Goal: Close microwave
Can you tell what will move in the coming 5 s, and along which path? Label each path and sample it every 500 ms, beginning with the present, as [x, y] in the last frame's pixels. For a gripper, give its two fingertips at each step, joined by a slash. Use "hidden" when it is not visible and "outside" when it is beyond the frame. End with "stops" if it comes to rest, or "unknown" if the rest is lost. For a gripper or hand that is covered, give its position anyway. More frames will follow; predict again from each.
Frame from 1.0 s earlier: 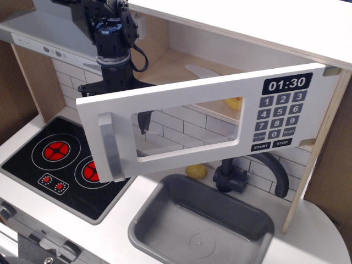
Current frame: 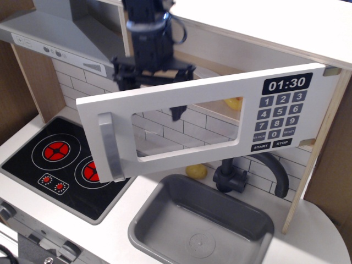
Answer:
white toy microwave door: [212, 122] [213, 125] [216, 130] [215, 127] [209, 112] [209, 114] [210, 114] [211, 102] [217, 87] [224, 78] [224, 78]
black robot gripper: [133, 116]/[176, 120] [148, 95]/[191, 104] [164, 84]/[209, 97] [170, 105]/[212, 122] [166, 84]/[211, 98] [159, 110]/[213, 131] [177, 168]/[231, 183] [170, 159]/[216, 166] [160, 117]/[200, 122] [166, 98]/[204, 102] [163, 100]/[200, 105]

